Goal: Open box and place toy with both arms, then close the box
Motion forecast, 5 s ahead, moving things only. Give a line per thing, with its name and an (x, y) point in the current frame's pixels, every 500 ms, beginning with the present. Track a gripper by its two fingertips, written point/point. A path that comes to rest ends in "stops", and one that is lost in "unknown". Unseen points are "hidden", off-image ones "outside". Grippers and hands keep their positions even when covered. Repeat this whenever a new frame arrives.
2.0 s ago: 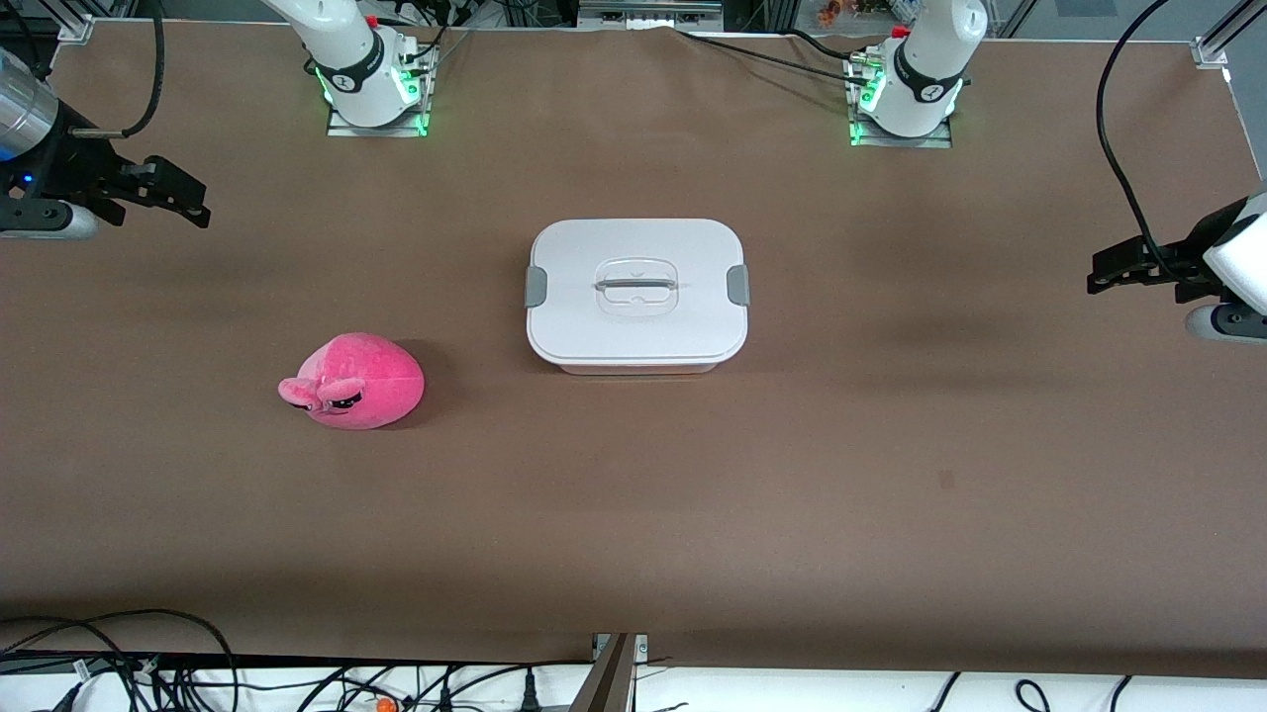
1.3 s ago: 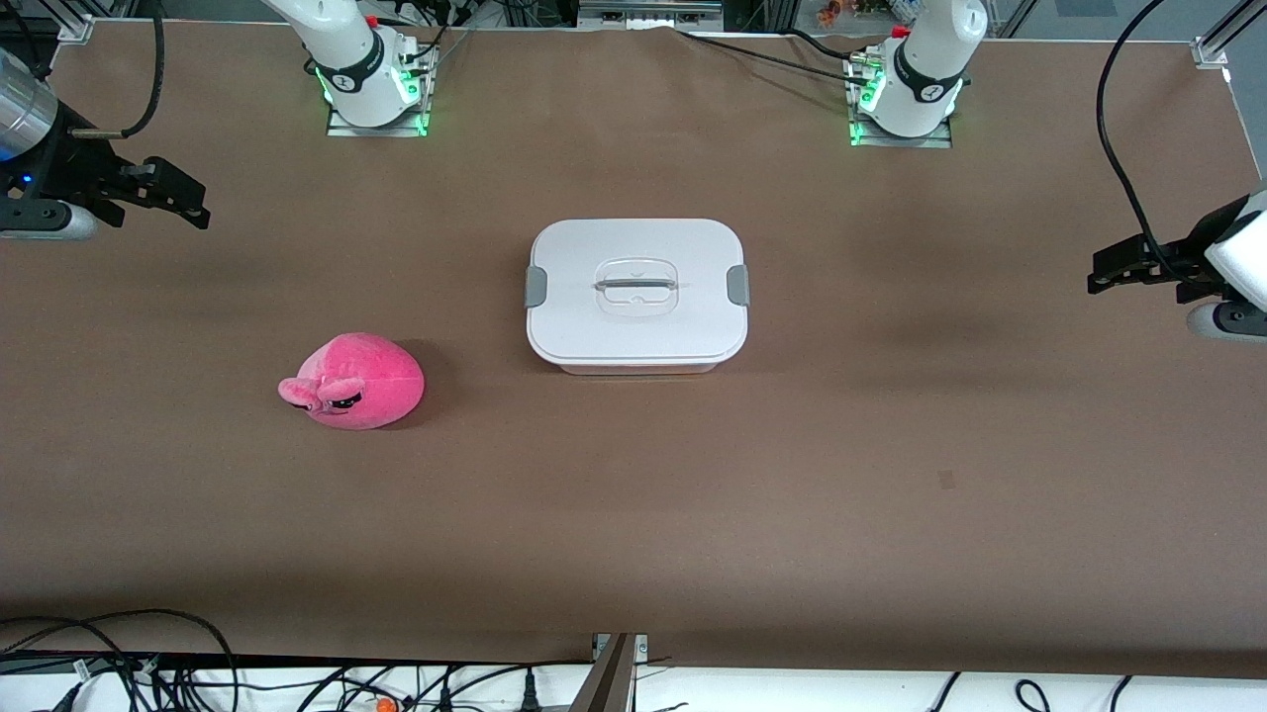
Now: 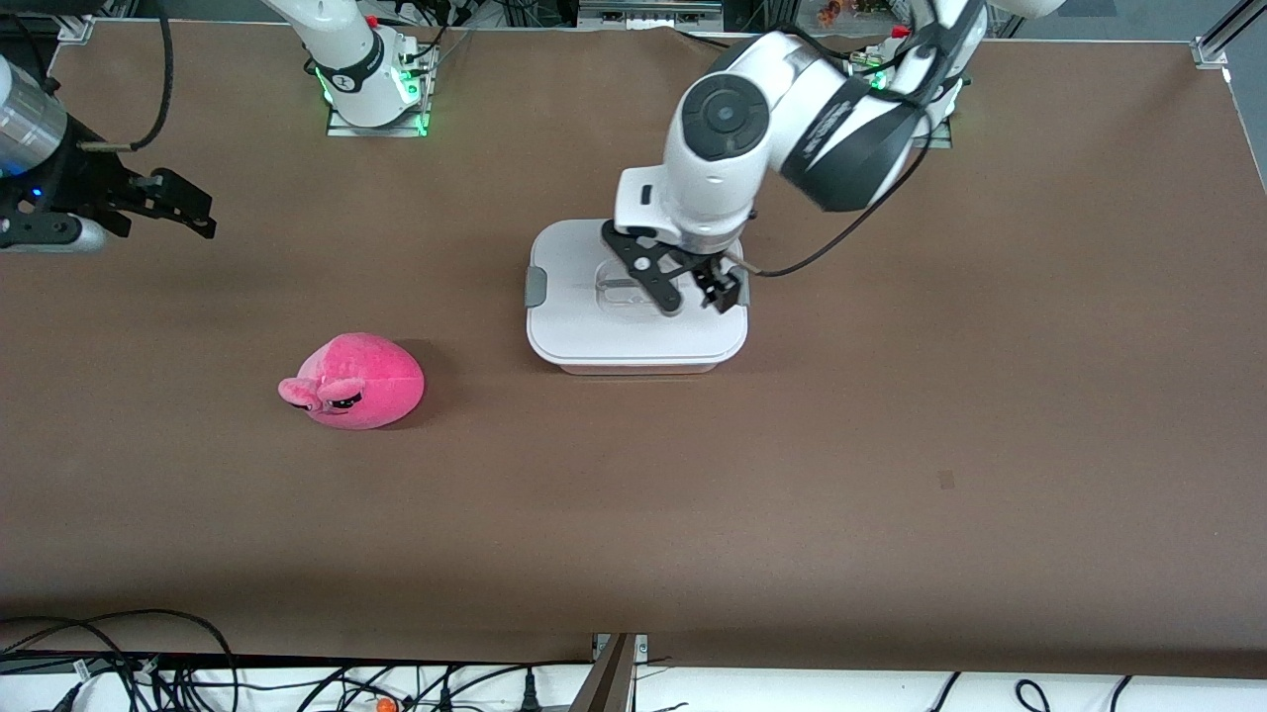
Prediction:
white box lid with handle: (637, 291) (637, 291) (637, 291) (637, 291) (637, 291) (637, 291) (641, 286) (684, 272) (823, 282) (975, 302) (1073, 316)
pink plush toy: (356, 382) (356, 382) (356, 382) (356, 382) (356, 382) (356, 382) (355, 379) (366, 365) (427, 336) (489, 298) (549, 273)
robot's left gripper: (666, 252)/(708, 300) (648, 293)/(663, 349) (635, 278)/(642, 332) (653, 284)/(659, 340) (648, 262)/(650, 314) (646, 280)/(646, 294) (645, 283)/(645, 287) (671, 251)/(672, 255) (831, 261)/(833, 266) (1001, 296)/(1002, 301) (1109, 307)/(1110, 312)
robot's right gripper: (131, 230)/(209, 232) (167, 272)/(240, 274) (226, 327)/(294, 326) (279, 367)/(340, 364) (301, 374)/(358, 371) (318, 373)/(350, 372) (328, 370)/(335, 370) (320, 360)/(326, 359) (394, 326)/(400, 324) (479, 276)/(483, 272) (557, 248)/(560, 244)

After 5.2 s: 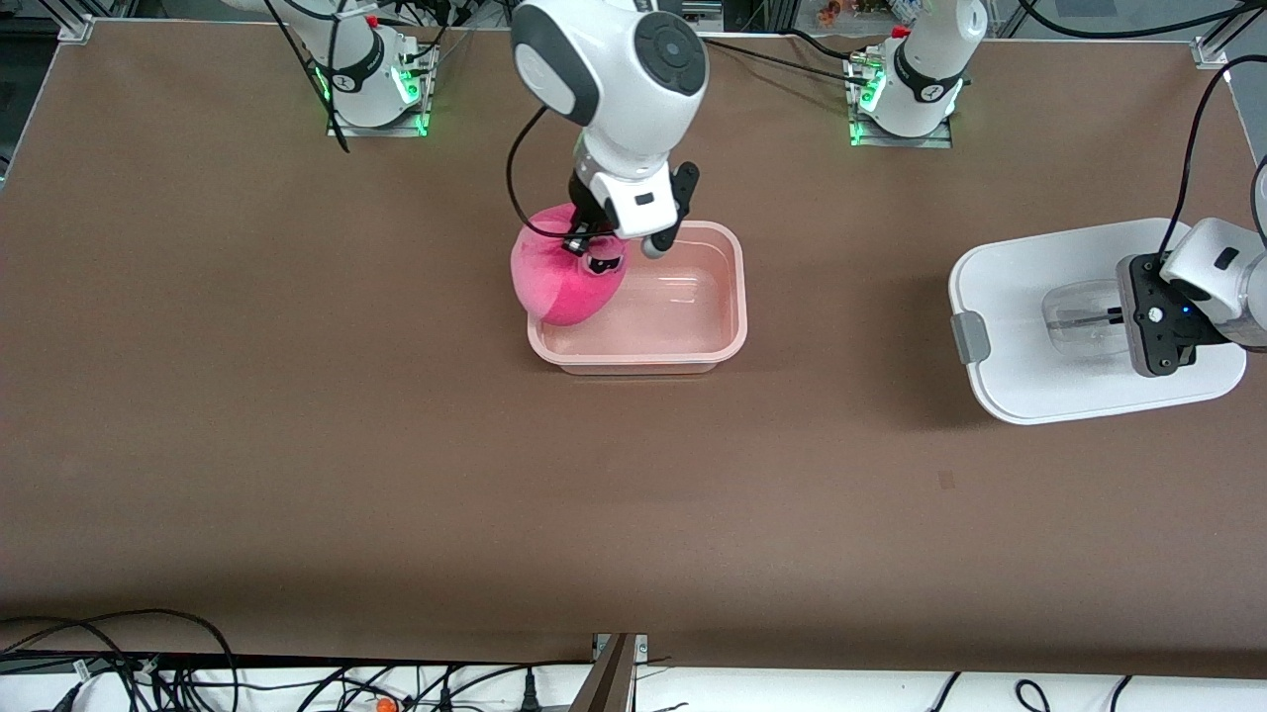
white box lid with handle: (1097, 320) (1087, 326) (1089, 326) (1082, 326) (1073, 326) (1001, 324) (838, 321) (770, 310) (705, 300) (640, 289) (637, 289)
pink plush toy: (568, 267) (576, 281) (596, 304) (609, 309) (621, 310) (633, 312) (633, 312) hidden hidden hidden hidden
robot's left gripper: (1119, 315)/(1120, 320) (1108, 320)/(1108, 325) (1109, 320)/(1110, 326) (1108, 320)/(1108, 325) (1097, 320)/(1097, 326) (1024, 320)/(1023, 325) (859, 315)/(858, 320) (699, 283)/(698, 288) (654, 271)/(653, 275) (646, 278)/(646, 282) (645, 281)/(645, 286)
robot's right gripper: (574, 245)/(576, 240) (584, 266)/(586, 261) (598, 295)/(600, 291) (619, 318)/(622, 305) (630, 328)/(650, 287) (566, 351)/(605, 309) (443, 333)/(508, 296) (273, 265)/(347, 248) (206, 246)/(279, 239) (171, 249)/(243, 247) (149, 252)/(223, 253)

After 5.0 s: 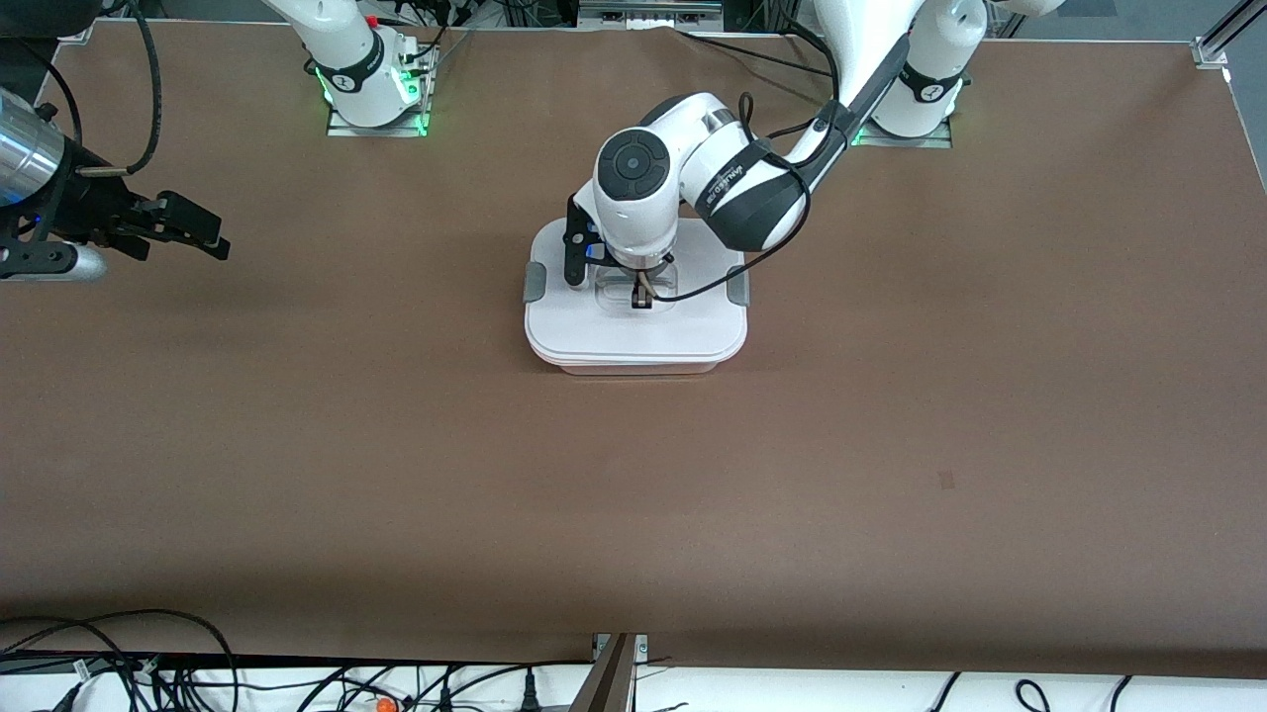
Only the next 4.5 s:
robot's left gripper: (645, 281)/(645, 286) (647, 286)/(647, 290) (648, 284)/(648, 288) (674, 291)/(677, 330) (772, 345)/(796, 405) (930, 412)/(982, 470) (1057, 390)/(1131, 432) (1110, 304)/(1197, 328) (1124, 277)/(1213, 291) (1095, 269)/(1177, 276)

